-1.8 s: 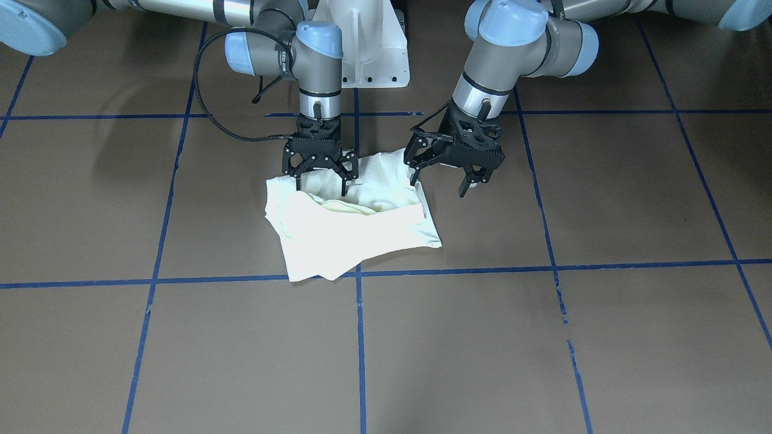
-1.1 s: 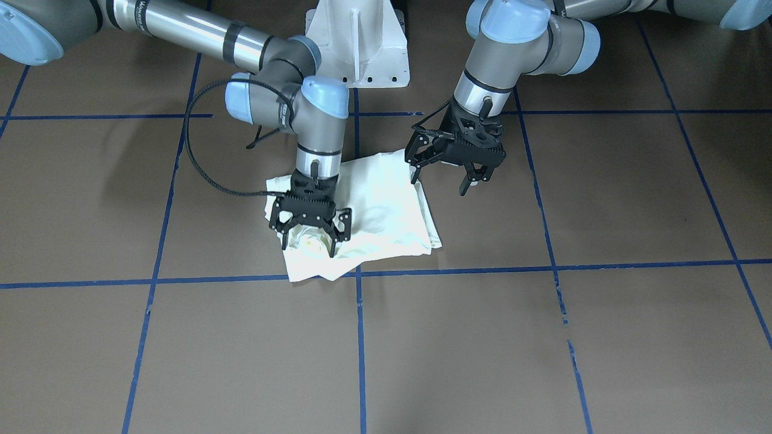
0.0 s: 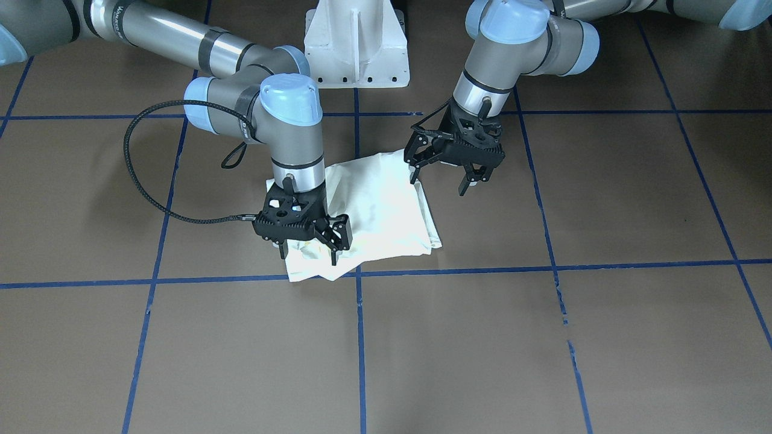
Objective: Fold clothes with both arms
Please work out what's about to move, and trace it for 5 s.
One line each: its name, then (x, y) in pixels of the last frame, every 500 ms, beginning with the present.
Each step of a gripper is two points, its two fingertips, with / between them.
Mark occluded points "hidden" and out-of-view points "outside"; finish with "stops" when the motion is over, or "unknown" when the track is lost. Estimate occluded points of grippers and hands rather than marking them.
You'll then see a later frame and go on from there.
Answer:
robot's left gripper: (458, 193)/(413, 182) (458, 194)/(414, 183) (458, 193)/(413, 182) (457, 193)/(413, 182) (437, 197)/(396, 182) (408, 185)/(371, 168) (394, 169)/(359, 154) (401, 174)/(366, 161) (403, 175)/(369, 162) (403, 173)/(367, 159) (434, 189)/(396, 170)
robot's right gripper: (333, 264)/(287, 258) (332, 250)/(300, 245) (304, 259)/(302, 259) (298, 274)/(287, 271) (299, 280)/(254, 272) (286, 278)/(236, 271) (284, 279)/(235, 271) (281, 279)/(232, 272) (279, 279)/(230, 272) (281, 275)/(232, 268) (310, 236)/(263, 233)

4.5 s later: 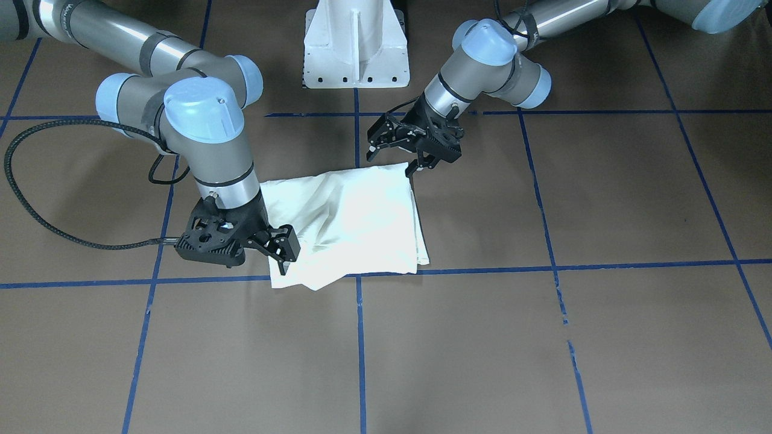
robot's left gripper: (404, 175)/(369, 160) (436, 189)/(398, 171) (442, 189)/(403, 169) (442, 188)/(403, 168) (447, 189)/(407, 171) (503, 194)/(456, 177) (651, 202)/(592, 184) outside/(729, 169) outside/(768, 151) outside/(770, 146) outside/(769, 144)
robot's right gripper: (283, 272)/(234, 265) (311, 234)/(265, 232) (300, 244)/(254, 245) (274, 268)/(227, 268) (241, 289)/(190, 288) (144, 277)/(86, 278) outside outside outside stops

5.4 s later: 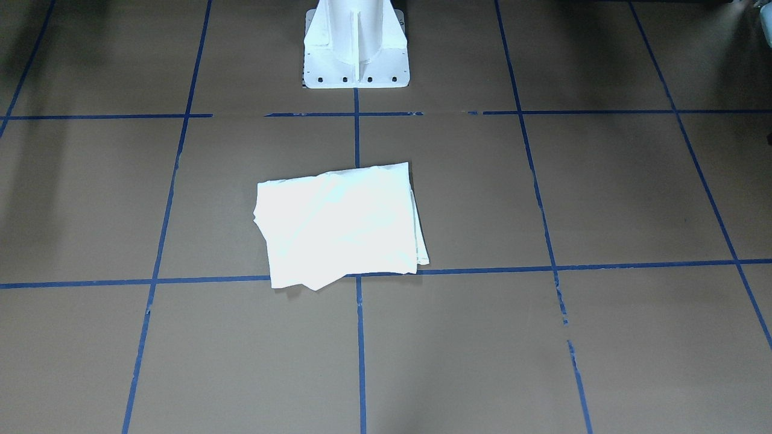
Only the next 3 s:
robot's left gripper: outside/(771, 142) outside stops

